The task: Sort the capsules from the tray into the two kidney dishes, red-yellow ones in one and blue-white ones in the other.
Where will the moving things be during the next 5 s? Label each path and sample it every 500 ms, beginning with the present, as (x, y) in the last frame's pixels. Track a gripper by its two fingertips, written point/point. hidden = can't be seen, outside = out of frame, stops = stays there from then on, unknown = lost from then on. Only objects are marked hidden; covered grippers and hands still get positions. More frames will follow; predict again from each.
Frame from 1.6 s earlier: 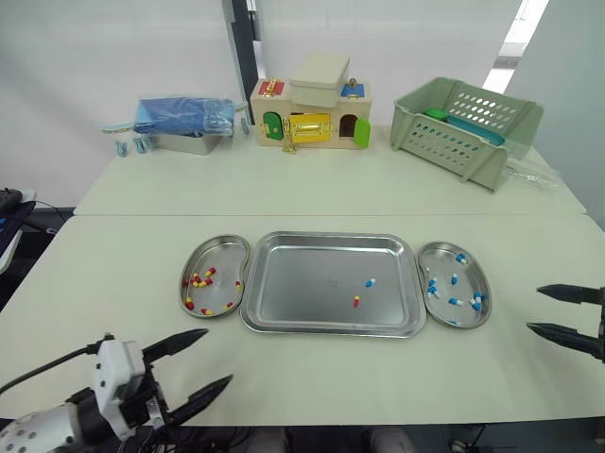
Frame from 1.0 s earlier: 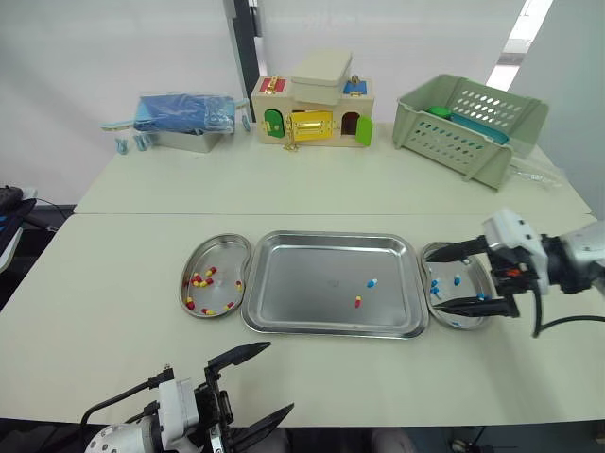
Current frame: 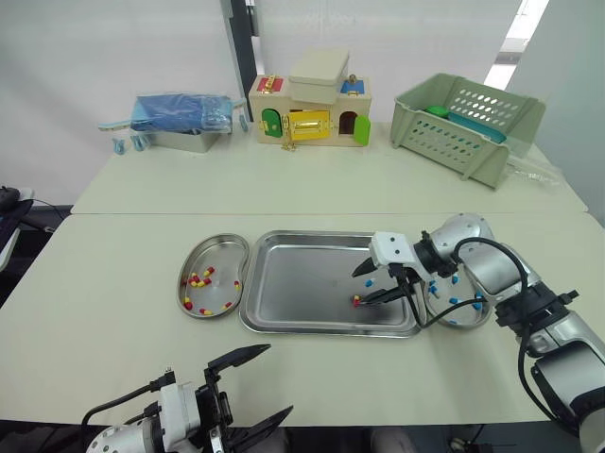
red-yellow capsule: (356, 301) (356, 301) (356, 301) (356, 301) (356, 301) (363, 303) (375, 308) (386, 312) (389, 315) hidden hidden
left gripper: (271, 345)/(293, 406) (279, 307)/(296, 361) (287, 268)/(300, 316) (336, 269)/(340, 311) (357, 279)/(359, 311) (366, 285)/(368, 313) (378, 284)/(379, 318) (389, 284)/(391, 323) (393, 292)/(392, 328) (394, 308)/(394, 318) (377, 288)/(377, 292)
right gripper: (352, 276)/(358, 302) (389, 287)/(386, 323) (426, 298)/(414, 344) (453, 324)/(429, 365) (461, 336)/(433, 374) (459, 339)/(431, 378) (456, 339)/(428, 377) (453, 338)/(424, 376) (451, 334)/(421, 371) (452, 335)/(421, 371) (444, 339)/(417, 379)

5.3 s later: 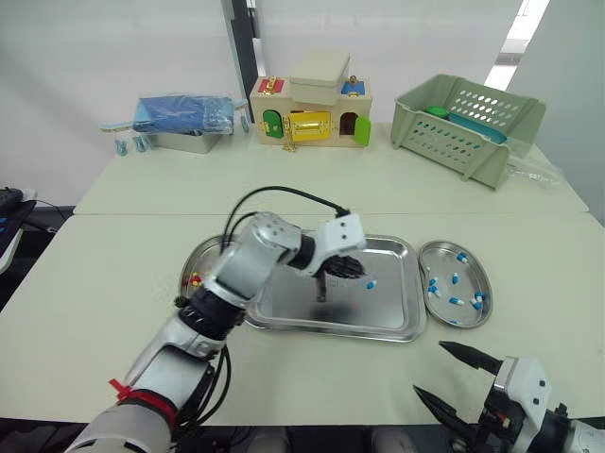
left gripper: (364, 271)/(364, 275) (271, 260)/(270, 263) (208, 271)/(210, 279) (171, 293)/(184, 312) (133, 315)/(157, 345) (157, 321)/(182, 358) (197, 323)/(222, 366) (236, 325)/(261, 374) (258, 341)/(284, 396) (265, 344)/(291, 402) (264, 342)/(291, 398)
right gripper: (439, 343)/(413, 385) (427, 346)/(412, 398) (435, 340)/(422, 390) (468, 338)/(455, 382) (502, 336)/(487, 375) (500, 316)/(489, 354) (489, 291)/(483, 329) (478, 266)/(477, 304) (412, 254)/(416, 294) (368, 255)/(375, 291) (364, 268)/(370, 295)

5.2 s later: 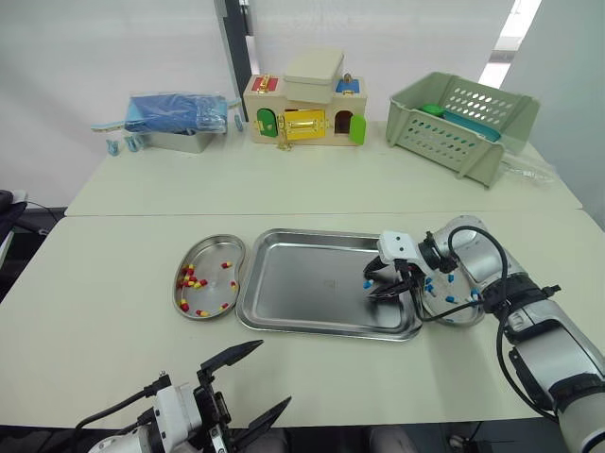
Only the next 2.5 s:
blue-white capsule: (372, 284) (401, 280) (430, 275) (454, 283) (466, 298) (468, 298)
left gripper: (264, 341)/(291, 396) (263, 338)/(290, 394) (262, 336)/(289, 392) (263, 332)/(288, 389) (231, 318)/(260, 366) (181, 302)/(216, 336)
right gripper: (363, 274)/(368, 296) (395, 273)/(398, 289) (426, 272)/(428, 281) (452, 271)/(449, 283) (484, 276)/(473, 301) (517, 283)/(503, 316)

